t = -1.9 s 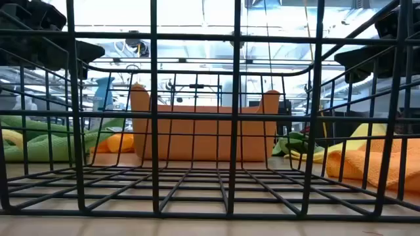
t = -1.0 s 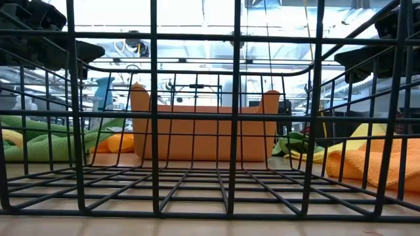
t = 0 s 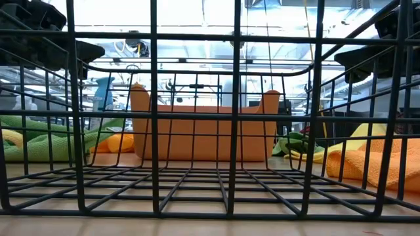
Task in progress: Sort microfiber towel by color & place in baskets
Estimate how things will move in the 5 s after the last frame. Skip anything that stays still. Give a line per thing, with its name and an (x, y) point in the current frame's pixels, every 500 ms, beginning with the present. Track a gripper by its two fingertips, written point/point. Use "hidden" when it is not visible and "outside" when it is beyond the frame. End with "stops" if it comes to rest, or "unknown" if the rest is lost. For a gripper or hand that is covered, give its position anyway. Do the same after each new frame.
robot's left gripper: (104, 48)/(102, 47) (104, 48)/(102, 47) (104, 48)/(102, 47) (104, 48)/(102, 47) (103, 33)/(102, 31) outside outside outside (127, 2)/outside (128, 4)/(127, 1) (99, 4)/(97, 1)
robot's right gripper: (335, 59)/(335, 59) (335, 59)/(335, 59) (335, 59)/(335, 59) (335, 58)/(335, 58) (335, 59)/(335, 59) (335, 57)/(335, 57) (335, 58)/(335, 58) (335, 60)/(335, 60) (340, 40)/(340, 40) outside (305, 18)/(305, 18)

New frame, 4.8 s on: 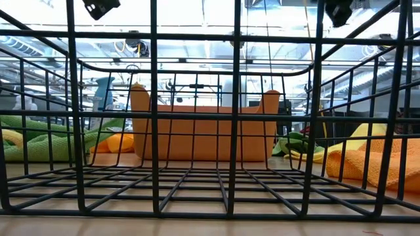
yellow microfiber towel: (9, 138) (9, 138) (9, 138) (9, 138) (8, 111) (6, 84) (22, 53) (64, 17) (94, 2) (114, 2) (126, 2)
robot's left gripper: (119, 2)/outside (35, 9)/(31, 4) outside outside outside outside outside outside outside outside outside
robot's right gripper: (310, 2)/(310, 2) (303, 24)/(303, 24) (306, 21)/(306, 21) (301, 30)/(301, 30) (295, 42)/(295, 42) (308, 16)/(308, 16) outside outside outside outside outside

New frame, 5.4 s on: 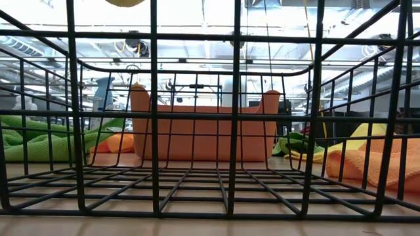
yellow microfiber towel: (125, 2) (138, 2) (157, 1) hidden (260, 1) (279, 56) (283, 86) (286, 116) (288, 136) (288, 138) (288, 141)
robot's right gripper: outside outside outside outside outside outside/(259, 1) (256, 49)/(254, 53) (265, 68)/(255, 80) (273, 37)/(260, 54) (290, 13)/(275, 33) (272, 99)/(271, 100)

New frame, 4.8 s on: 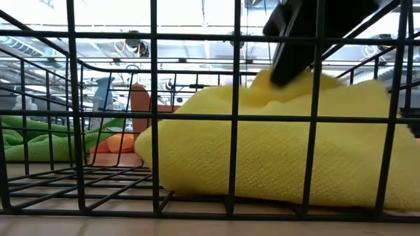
yellow microfiber towel: hidden hidden hidden hidden hidden hidden hidden hidden (302, 29) (304, 29) (252, 20)
robot's right gripper: (277, 91)/(275, 92) (270, 48)/(264, 56) outside/(301, 16) (347, 105)/(342, 99) (355, 143)/(351, 136) (363, 171)/(366, 166) (347, 164)/(347, 164) (310, 77)/(310, 77) outside outside outside

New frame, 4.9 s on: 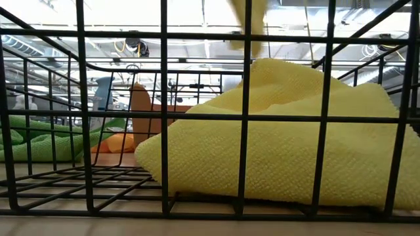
yellow microfiber towel: (249, 20) (265, 22) (249, 26) (234, 29) (224, 31) hidden hidden hidden (165, 19) (170, 22) (167, 26)

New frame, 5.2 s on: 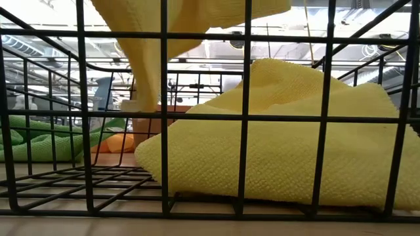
yellow microfiber towel: (289, 139) (289, 139) (289, 140) (289, 141) (289, 142) (289, 137) (281, 98) (289, 106) (302, 127) (315, 148) (315, 148)
yellow microfiber towel: (167, 28) (142, 41) (125, 65) (121, 88) (119, 96) (113, 104) (67, 87) (65, 89) (77, 99) (89, 108) (89, 108)
black wire basket: (210, 115) (210, 115) (210, 115) (210, 115) (210, 115) (211, 111) (208, 85) (208, 92) (209, 108) (210, 125) (210, 125)
robot's left gripper: outside outside outside outside outside outside outside outside outside outside (123, 25)/(114, 15)
robot's right gripper: outside outside outside outside outside (173, 53)/(175, 57) (177, 77)/(177, 77) (172, 67)/(172, 67) (164, 46)/(164, 46) (202, 22)/(202, 22) (216, 39)/(216, 44)

